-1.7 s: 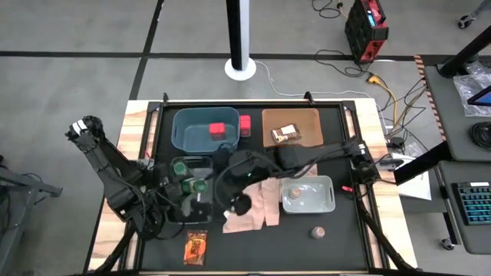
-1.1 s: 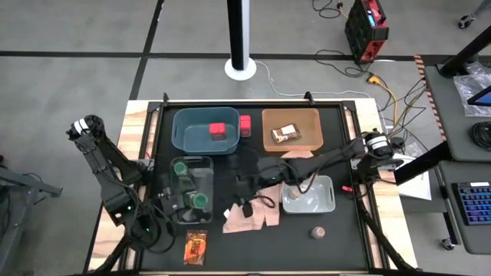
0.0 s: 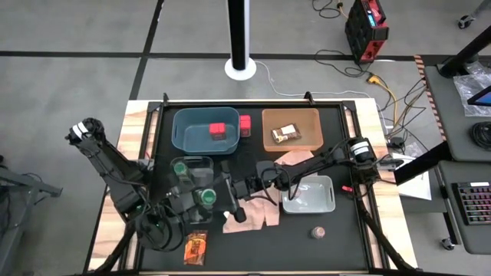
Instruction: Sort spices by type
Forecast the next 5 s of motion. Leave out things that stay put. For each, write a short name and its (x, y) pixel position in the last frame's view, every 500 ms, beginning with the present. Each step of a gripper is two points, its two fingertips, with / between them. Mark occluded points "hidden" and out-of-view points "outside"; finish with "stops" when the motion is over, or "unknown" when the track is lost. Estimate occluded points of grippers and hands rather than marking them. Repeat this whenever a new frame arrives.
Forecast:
green-capped spice bottle: (209, 200) (210, 201) (213, 197) (216, 192) (215, 191) (215, 192) (214, 192) (193, 199) (189, 199) stops
left gripper: (208, 192)/(213, 206) (209, 193)/(214, 208) (202, 185)/(213, 204) (193, 176)/(213, 199) (190, 173)/(215, 192) (208, 176)/(219, 197) (212, 185)/(216, 197) (193, 192)/(199, 204) (189, 193)/(194, 205) stops
right gripper: (209, 185)/(216, 210) (207, 188)/(214, 209) (208, 187)/(213, 205) (210, 186)/(212, 199) (210, 185)/(212, 198) (210, 186)/(212, 199) (210, 181)/(212, 202) (214, 175)/(215, 201) stops

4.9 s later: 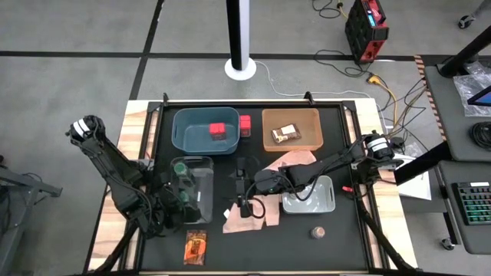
left gripper: (188, 194)/(193, 206) (187, 194)/(192, 206) (186, 194)/(191, 206) (186, 193)/(192, 206) (184, 190)/(195, 207) (183, 188)/(198, 209) (183, 188)/(198, 209) (181, 192)/(197, 212) (179, 217)/(199, 228) (184, 242)/(206, 248) (188, 251)/(204, 255)
right gripper: (216, 176)/(217, 202) (218, 176)/(218, 202) (219, 176)/(219, 202) (219, 176)/(219, 202) (219, 176)/(219, 202) (219, 176)/(219, 202) (219, 176)/(219, 202) (227, 178)/(228, 201) (246, 193)/(248, 212) (259, 214)/(264, 231) (262, 220)/(267, 237)

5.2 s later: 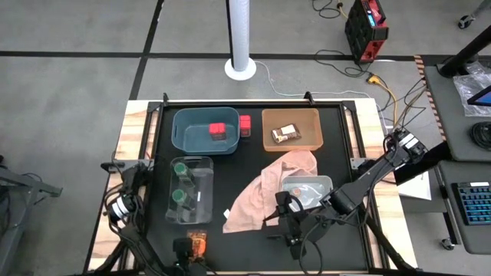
orange spice packet: (196, 247) (208, 250) (220, 253) (232, 252) (241, 251) (244, 247) (252, 216) (272, 152) hidden hidden hidden
left gripper: (190, 254)/(203, 257) (202, 256)/(211, 259) (214, 258)/(220, 262) (226, 257)/(230, 261) (234, 255)/(238, 260) (232, 249)/(239, 260) (224, 235)/(238, 254) (216, 220)/(234, 237) (207, 206)/(226, 222) (201, 197)/(221, 212) (196, 190)/(217, 204)
right gripper: (262, 220)/(267, 238) (259, 226)/(264, 242) (256, 231)/(261, 246) (250, 235)/(256, 249) (246, 240)/(250, 251) (246, 243)/(248, 248) (254, 215)/(255, 220) (272, 153)/(272, 158) (281, 136)/(282, 141) (284, 128)/(285, 136) (282, 126)/(284, 139)

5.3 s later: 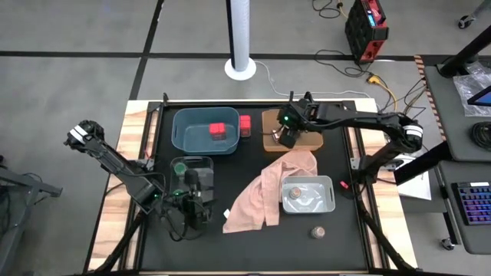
left gripper: (193, 186)/(214, 199) (192, 184)/(214, 197) (191, 182)/(214, 196) (191, 179)/(213, 193) (191, 174)/(213, 188) (192, 169)/(213, 183) stops
right gripper: (281, 125)/(283, 140) (288, 159)/(291, 176) (296, 193)/(298, 211) (303, 221)/(305, 240) (305, 224)/(307, 242) (309, 226)/(311, 240) (310, 226)/(312, 237) (303, 198)/(306, 210) (307, 187)/(309, 199) (308, 189)/(311, 201) (307, 188)/(310, 203)

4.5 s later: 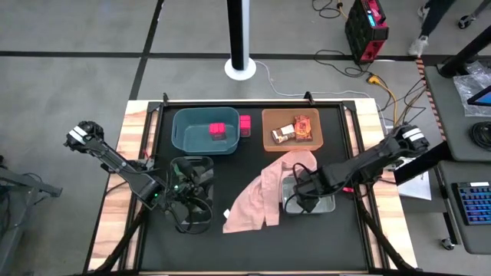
left gripper: (192, 169)/(213, 182) (192, 169)/(213, 183) (192, 170)/(213, 184) (193, 184)/(213, 197) (193, 186)/(213, 199) (191, 180)/(211, 190) (190, 174)/(210, 182) (189, 170)/(209, 176) stops
right gripper: (308, 189)/(311, 201) (307, 188)/(310, 203) (306, 186)/(309, 205) (290, 181)/(294, 201) (267, 171)/(271, 192) (257, 150)/(260, 171) (246, 130)/(249, 150) (239, 118)/(242, 137) (239, 121)/(242, 136) (240, 124)/(243, 136) (241, 127)/(244, 140)

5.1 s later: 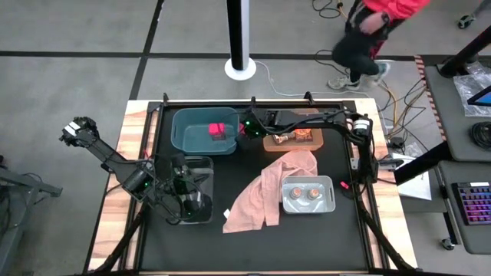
red-lidded spice jar: (245, 132) (245, 136) (245, 140) (243, 151) (244, 153) (244, 153) (243, 153) (242, 157) (242, 166) (242, 174) (241, 174)
left gripper: (189, 170)/(209, 177) (189, 170)/(209, 177) (189, 170)/(209, 177) (189, 171)/(209, 178) (191, 174)/(211, 184) (191, 176)/(212, 188) stops
right gripper: (241, 128)/(244, 140) (241, 132)/(244, 144) (241, 136)/(245, 148) (240, 146)/(245, 158) (239, 146)/(247, 160) (238, 145)/(248, 161) (238, 148)/(245, 162) (237, 152)/(243, 165) (236, 162)/(242, 174) (236, 169)/(242, 181) (235, 169)/(241, 181)

